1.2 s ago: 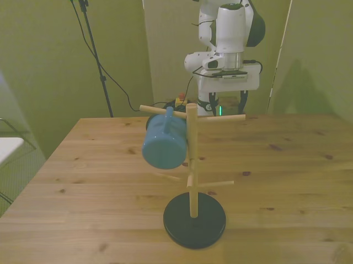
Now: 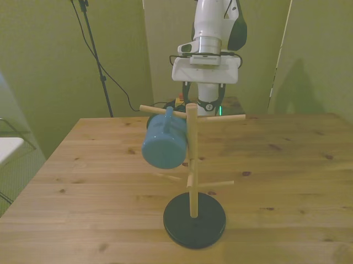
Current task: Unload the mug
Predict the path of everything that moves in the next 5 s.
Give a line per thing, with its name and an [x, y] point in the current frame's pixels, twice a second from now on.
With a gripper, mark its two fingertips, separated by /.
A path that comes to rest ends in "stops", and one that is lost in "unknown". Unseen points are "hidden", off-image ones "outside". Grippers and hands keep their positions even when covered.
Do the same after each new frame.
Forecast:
blue mug: [165, 139] [165, 138] [164, 138] [165, 138] [165, 137] [166, 136] [169, 133] [176, 128] [180, 125] [176, 119] [171, 115]
wooden mug tree: [194, 176] [194, 176] [194, 176] [194, 176] [194, 176] [196, 177] [198, 177] [199, 177] [202, 179] [200, 178] [198, 177]
gripper: [191, 112]/[216, 114] [171, 110]/[199, 113] [148, 107]/[178, 112] [144, 118]/[178, 124] [141, 122]/[179, 130] [138, 134]/[177, 143] [146, 134]/[180, 142] [155, 135]/[169, 138] [160, 136]/[161, 136] [160, 126]/[160, 126] [150, 127]/[150, 127]

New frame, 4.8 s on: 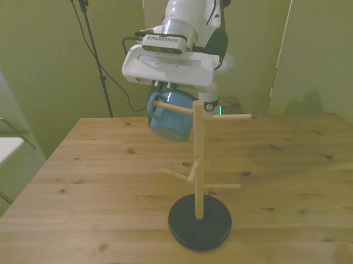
blue mug: [172, 115] [169, 115] [213, 107] [217, 115] [211, 128] [209, 138] [211, 151] [210, 153] [209, 155] [208, 157] [208, 157]
gripper: [155, 126]/[155, 126] [151, 126]/[151, 126] [202, 117]/[202, 117] [206, 123]/[206, 123] [198, 135]/[198, 135] [197, 142]/[197, 142] [197, 158]/[197, 158] [197, 157]/[197, 157] [197, 160]/[197, 160] [195, 160]/[196, 160] [188, 158]/[201, 159]

